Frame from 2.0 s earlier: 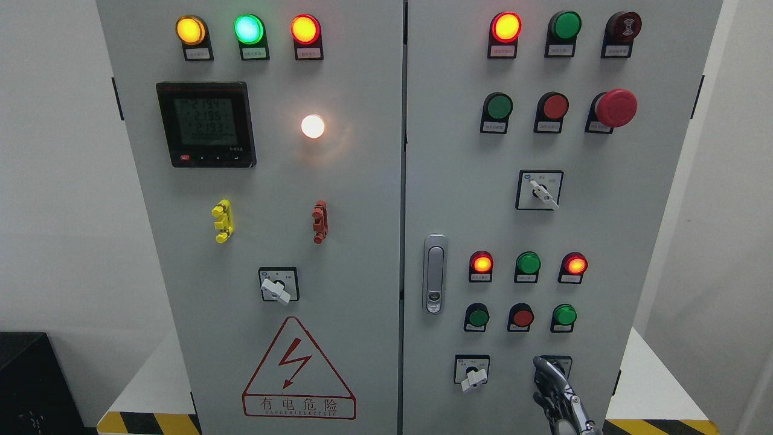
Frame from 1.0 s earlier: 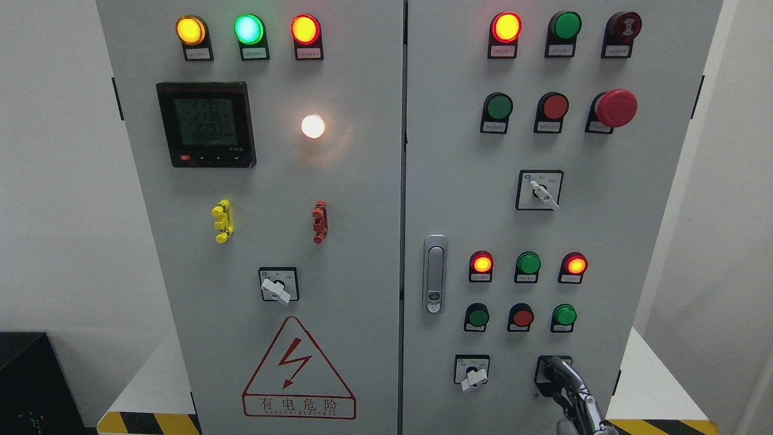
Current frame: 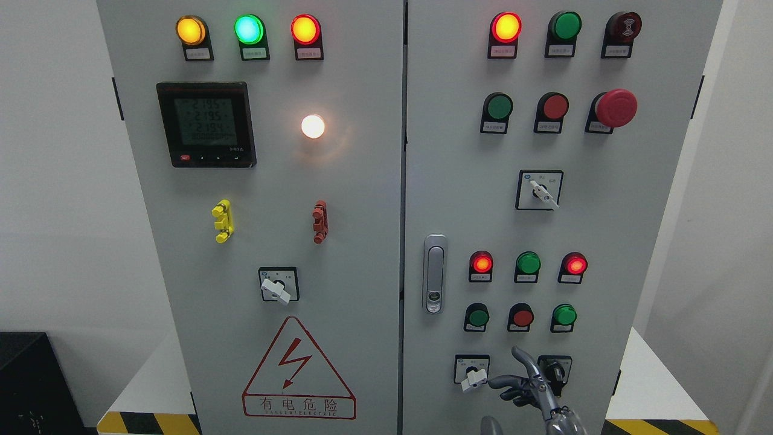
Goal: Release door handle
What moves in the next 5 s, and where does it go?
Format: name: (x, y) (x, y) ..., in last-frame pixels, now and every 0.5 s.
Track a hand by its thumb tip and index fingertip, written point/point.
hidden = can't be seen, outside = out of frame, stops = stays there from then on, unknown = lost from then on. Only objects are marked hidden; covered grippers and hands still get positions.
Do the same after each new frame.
grey robot hand: (487, 419)/(515, 350) (453, 407)/(480, 338) (423, 393)/(450, 324) (409, 374)/(437, 306) (407, 367)/(435, 299) stops

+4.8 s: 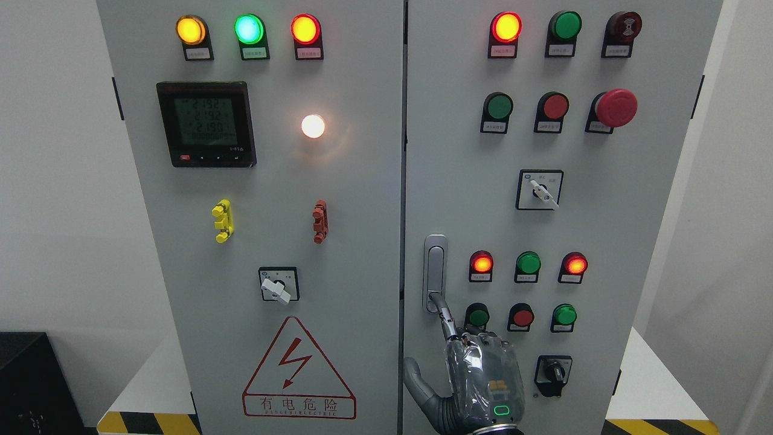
grey robot hand: (408, 360)/(434, 296) (407, 362)/(434, 297) (407, 366)/(434, 300) (407, 369)/(435, 304) (407, 370)/(435, 305) (406, 371)/(435, 305) (406, 373)/(435, 307) (407, 373)/(434, 307) (406, 371)/(435, 306) (405, 371)/(435, 307) (404, 366)/(435, 331)

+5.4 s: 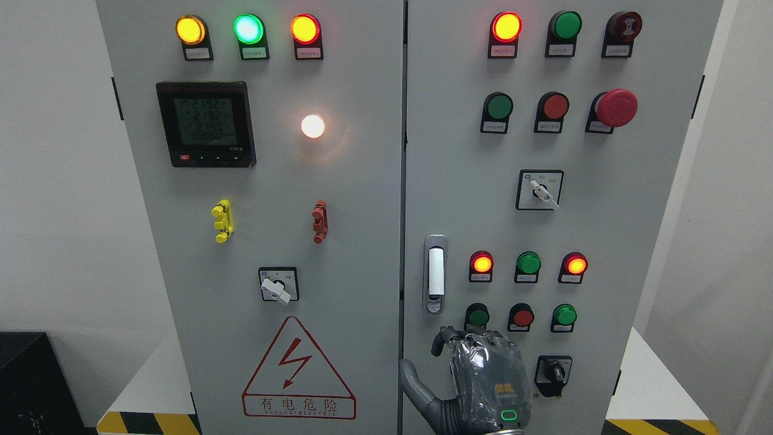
grey robot hand: (403, 361)/(436, 350) (408, 348)/(446, 349) (413, 326)/(449, 326) (414, 311)/(451, 312) (415, 302)/(451, 304) (417, 298)/(454, 299) (422, 295)/(456, 297) (423, 294)/(457, 295) (426, 292)/(459, 294) (429, 289)/(462, 294) (431, 288)/(463, 294)

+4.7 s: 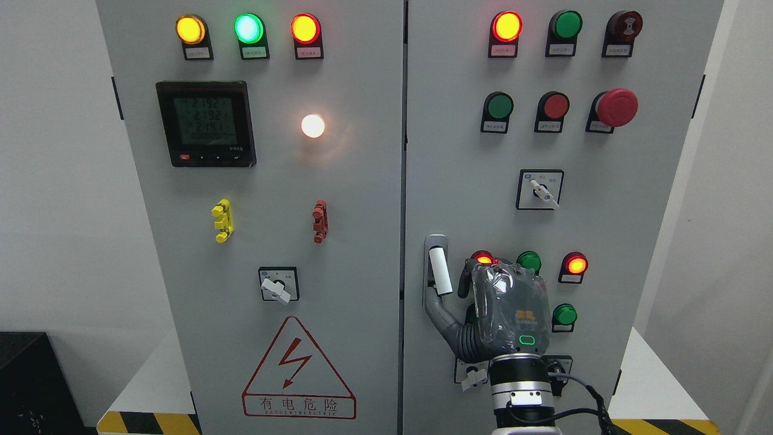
grey robot hand: (430, 289)/(463, 294) (432, 288)/(464, 294) (435, 286)/(466, 294) (437, 288)/(470, 294) (442, 287)/(474, 293) (447, 286)/(478, 293) (450, 285)/(480, 291) (452, 284)/(482, 290) (454, 283)/(484, 288) stops

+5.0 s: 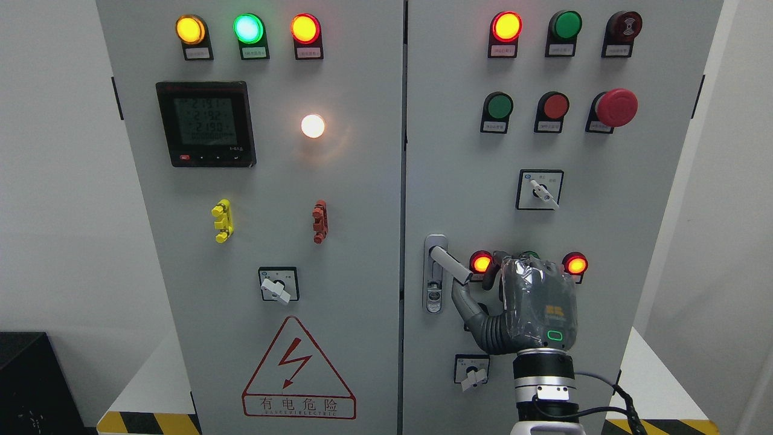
grey robot hand: (457, 282)/(487, 286) (458, 279)/(487, 284) (459, 276)/(488, 281) (459, 275)/(488, 280) (462, 273)/(491, 278) (463, 274)/(492, 279) (462, 281)/(490, 286) (456, 302)/(482, 308) (458, 338)/(481, 326) (483, 352)/(506, 306) (505, 350)/(538, 283)

